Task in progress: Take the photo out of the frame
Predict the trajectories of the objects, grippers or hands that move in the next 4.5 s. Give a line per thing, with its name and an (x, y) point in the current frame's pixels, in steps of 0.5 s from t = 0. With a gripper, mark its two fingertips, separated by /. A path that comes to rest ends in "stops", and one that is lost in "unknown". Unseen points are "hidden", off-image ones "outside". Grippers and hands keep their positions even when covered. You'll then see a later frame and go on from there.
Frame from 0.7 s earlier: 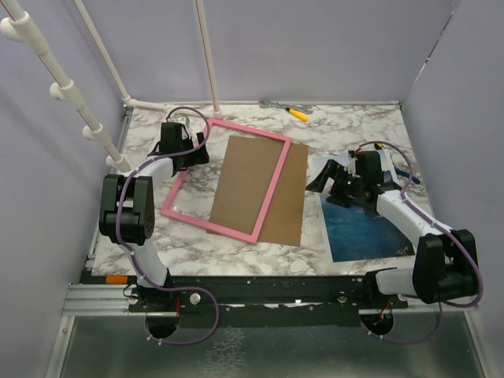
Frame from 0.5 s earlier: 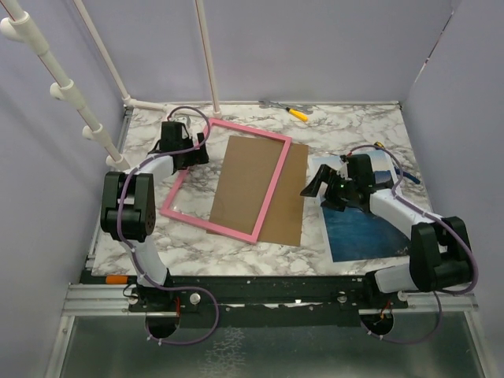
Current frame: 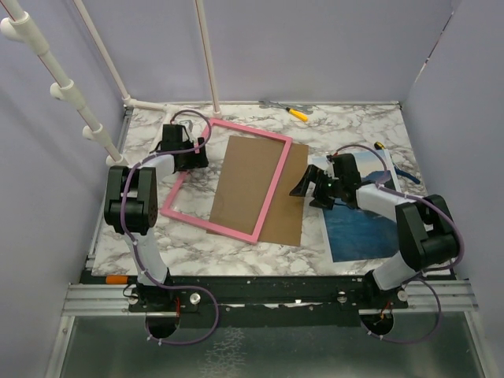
pink picture frame: (230, 176) (238, 179) (247, 182) (256, 185) (260, 187) stops
robot's left gripper: (187, 165)/(208, 162) (193, 166)/(210, 163) (203, 173)/(219, 169) (213, 181)/(229, 176) (201, 188)/(223, 179) (182, 173)/(207, 165) (158, 179)/(183, 170) (154, 181)/(180, 175) (158, 179)/(184, 174) (159, 178)/(184, 173)
robot's right gripper: (291, 194)/(309, 204) (288, 187)/(305, 198) (287, 186)/(304, 197) (288, 186)/(304, 196) (299, 168)/(319, 176) (333, 165)/(359, 169) (352, 175)/(378, 178) stops

